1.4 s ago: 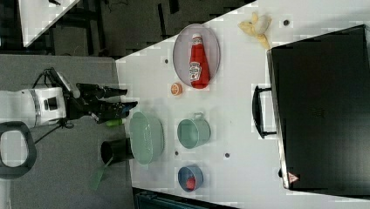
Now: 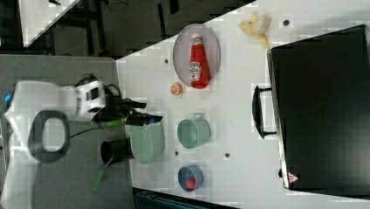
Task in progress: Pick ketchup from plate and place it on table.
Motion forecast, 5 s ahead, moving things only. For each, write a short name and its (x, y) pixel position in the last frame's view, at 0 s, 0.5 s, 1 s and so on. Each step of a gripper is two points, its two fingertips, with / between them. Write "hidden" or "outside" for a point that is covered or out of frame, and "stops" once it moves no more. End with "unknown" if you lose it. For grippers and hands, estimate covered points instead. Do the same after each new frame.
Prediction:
red ketchup bottle: (199, 64) (199, 64) (199, 64) (199, 64) (198, 64) (196, 64) (186, 65) (174, 67) (164, 79) (156, 96) (179, 104)
black robot gripper: (162, 118)/(146, 105) (174, 103)/(162, 94) (186, 88)/(178, 83) (197, 73)/(190, 72) (204, 70)/(198, 69) (211, 72)/(204, 71) (201, 75)/(194, 73) (189, 77)/(181, 75) (181, 91)/(170, 90) (175, 112)/(161, 110) (190, 118)/(179, 115)

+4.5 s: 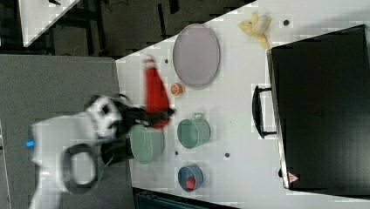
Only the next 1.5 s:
red ketchup bottle: (156, 96) (178, 103) (200, 111) (220, 118)
black robot gripper: (174, 112)/(160, 110) (190, 118)/(179, 115) (205, 124)/(197, 120) (219, 129)/(213, 125)

